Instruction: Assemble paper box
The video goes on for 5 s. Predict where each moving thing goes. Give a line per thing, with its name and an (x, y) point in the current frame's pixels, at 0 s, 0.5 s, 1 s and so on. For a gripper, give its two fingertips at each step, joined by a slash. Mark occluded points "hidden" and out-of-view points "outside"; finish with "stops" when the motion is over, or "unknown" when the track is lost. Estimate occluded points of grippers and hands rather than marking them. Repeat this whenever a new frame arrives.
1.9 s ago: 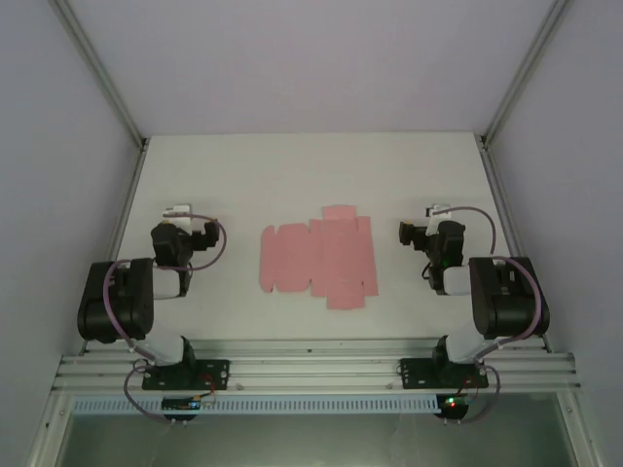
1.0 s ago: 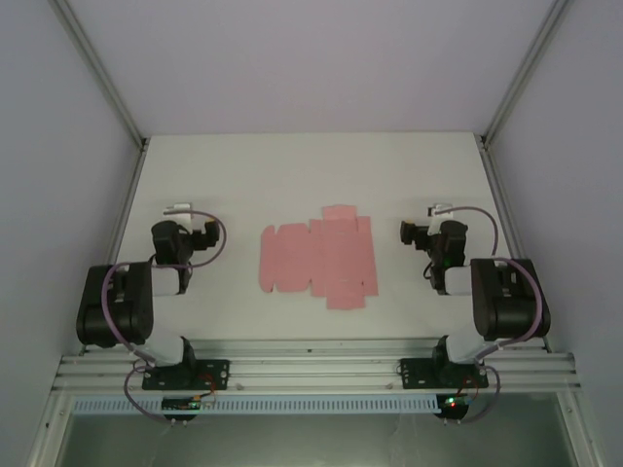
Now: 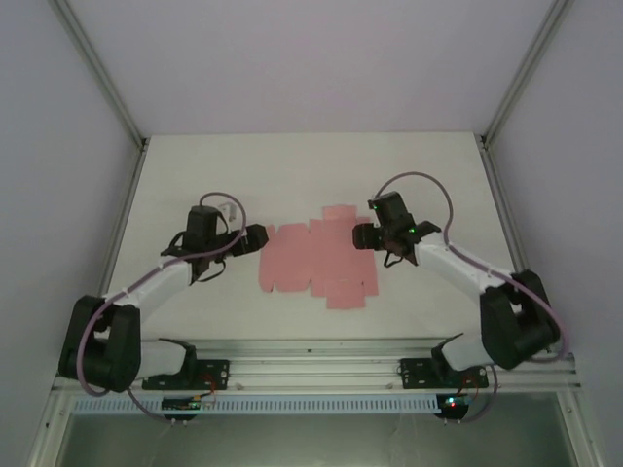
pink paper box: (322, 257) (321, 255) (325, 247) (329, 236) (327, 236) (332, 231) (334, 196) (330, 181) (324, 177) (322, 191) (326, 251)
robot's left gripper: (239, 238)/(265, 232) (260, 263)/(284, 255) (280, 257)/(298, 251) (307, 234)/(324, 232) (291, 224)/(305, 225) (294, 227)/(295, 227) (287, 199)/(287, 199) (280, 195)/(281, 195) (272, 192)/(273, 193) (225, 212)/(257, 210) (213, 227)/(247, 222)
robot's right gripper: (358, 232)/(379, 231) (360, 256)/(371, 257) (359, 254)/(369, 255) (358, 253)/(367, 254) (359, 253)/(368, 254) (371, 238)/(387, 241) (381, 216)/(396, 220) (380, 195)/(380, 196) (374, 195)/(374, 195) (356, 207)/(357, 207) (372, 243)/(373, 243)

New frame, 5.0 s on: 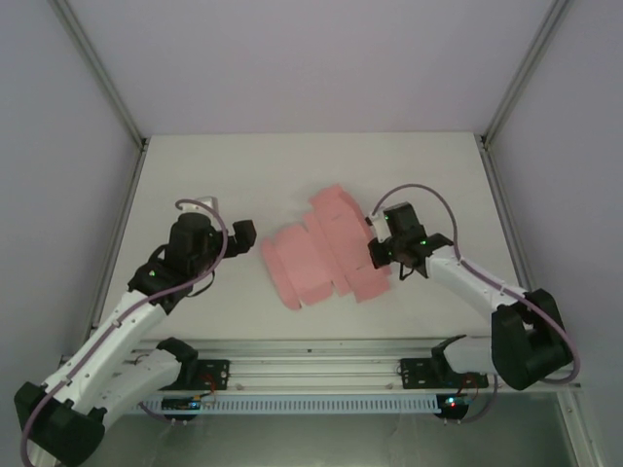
pink paper box: (326, 251) (321, 276) (315, 277) (314, 268) (315, 266) (319, 267) (326, 268) (319, 258) (318, 241) stops
robot's left gripper: (213, 227)/(247, 222) (227, 234)/(260, 231) (241, 225)/(274, 222) (246, 226)/(278, 225) (261, 215)/(292, 214) (261, 206)/(292, 205) (261, 215)/(293, 218) (269, 205)/(304, 207) (240, 210)/(271, 208) (261, 219)/(273, 219) (281, 208)/(281, 208)
robot's right gripper: (373, 243)/(373, 243) (340, 243)/(341, 242) (331, 231)/(331, 231) (332, 222)/(332, 221) (332, 221)/(332, 220) (342, 216)/(342, 216) (346, 220)/(346, 220) (351, 217)/(351, 216) (358, 211)/(358, 211) (354, 212)/(354, 212) (354, 215)/(355, 215)

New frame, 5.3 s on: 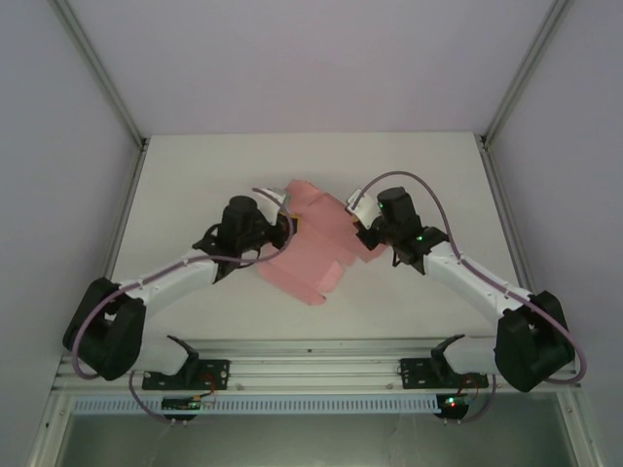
pink paper box: (315, 240) (316, 246) (313, 244) (316, 250) (315, 253) (327, 262) (332, 258) (331, 256) (329, 257) (325, 260) (324, 262)
robot's left gripper: (299, 216)/(299, 216) (313, 222)/(313, 223) (276, 225)/(298, 237) (226, 221)/(258, 222) (230, 221)/(256, 214) (280, 226)/(298, 231) (276, 227)/(296, 233) (285, 237)/(298, 244) (293, 235)/(305, 243) stops
robot's right gripper: (357, 215)/(357, 215) (353, 218)/(353, 218) (353, 214)/(353, 214) (346, 214)/(346, 214) (340, 215)/(340, 214) (343, 218)/(343, 217) (347, 217)/(347, 216) (347, 215)/(347, 215) (344, 219)/(344, 218) (340, 224)/(340, 223) (338, 225)/(338, 224)

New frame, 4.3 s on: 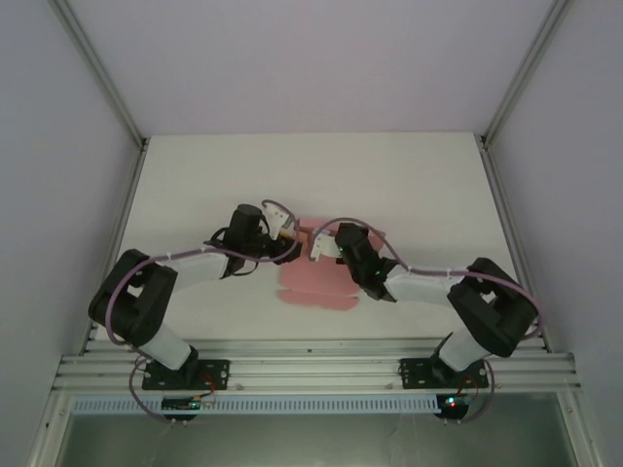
pink paper box: (326, 260) (324, 261) (323, 262) (325, 263) (328, 264) (324, 266) (319, 269) (318, 270) (313, 269) (312, 267) (315, 262)
robot's left gripper: (294, 236)/(304, 243) (295, 236)/(302, 240) (299, 234)/(300, 234) (299, 231)/(300, 231) (303, 229)/(306, 231) (304, 234)/(304, 235) (303, 237)/(304, 237) (306, 238)/(307, 238) (297, 235)/(299, 236) (292, 233)/(294, 233) (288, 232)/(289, 232)
robot's right gripper: (342, 224)/(343, 223) (339, 223)/(339, 223) (341, 227)/(341, 226) (344, 227)/(344, 227) (347, 226)/(348, 226) (344, 236)/(347, 229) (348, 213)/(380, 192) (330, 231)/(356, 219) (318, 231)/(342, 215) (339, 223)/(371, 213) (351, 220)/(383, 213)

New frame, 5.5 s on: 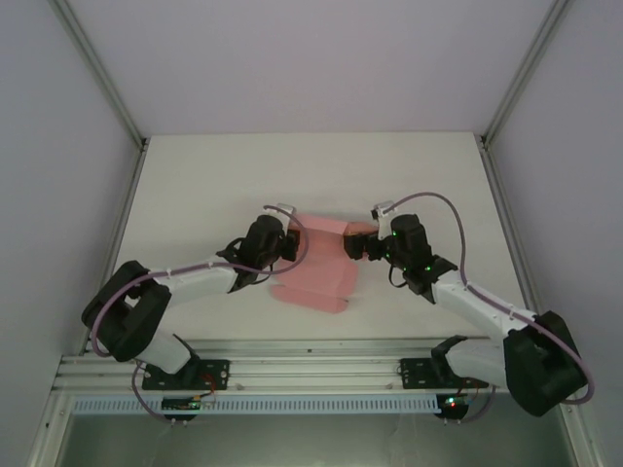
pink paper box: (318, 258) (320, 254) (310, 242) (312, 248) (311, 253) (305, 248) (301, 250) stops
robot's left gripper: (297, 229)/(298, 229) (297, 227)/(298, 228) (274, 216)/(276, 216) (279, 220)/(281, 220) (284, 225)/(285, 225) (280, 223)/(281, 224) (272, 227)/(273, 227) stops
robot's right gripper: (348, 232)/(379, 223) (348, 230)/(377, 223) (365, 233)/(397, 229) (353, 229)/(381, 224) (339, 230)/(365, 221) (335, 229)/(363, 219) (384, 211)/(415, 209) (344, 229)/(366, 219) (317, 244)/(336, 230) (323, 237)/(345, 221) (325, 230)/(339, 217)

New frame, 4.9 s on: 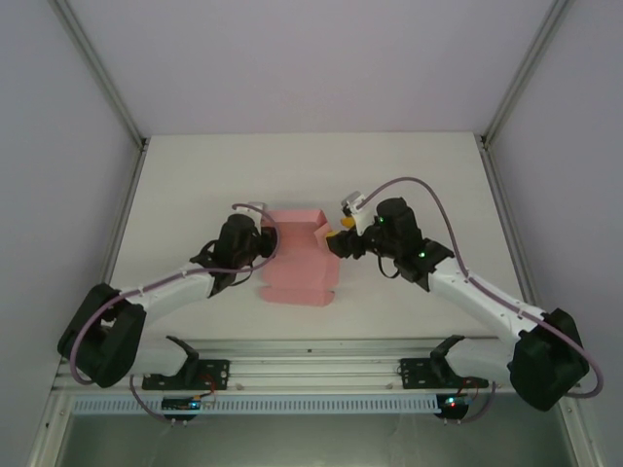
pink paper box: (299, 254) (306, 248) (309, 245) (306, 246) (303, 247) (298, 250) (280, 260) (287, 260) (286, 257) (279, 256) (277, 256)
robot's left gripper: (274, 227)/(276, 227) (275, 227)/(277, 227) (275, 224)/(276, 224) (269, 223)/(271, 223) (267, 224)/(268, 224) (283, 210)/(285, 210) (294, 227)/(295, 228) (299, 226)/(302, 238) (303, 215)/(310, 246) (284, 202)/(301, 234) (213, 210)/(252, 217)
robot's right gripper: (326, 232)/(341, 219) (318, 224)/(327, 215) (326, 196)/(329, 194) (327, 193)/(329, 192) (309, 232)/(336, 211) (346, 209)/(378, 198) (373, 222)/(407, 220) (379, 228)/(412, 230) (376, 232)/(408, 233) (356, 222)/(387, 217) (303, 201)/(332, 190)

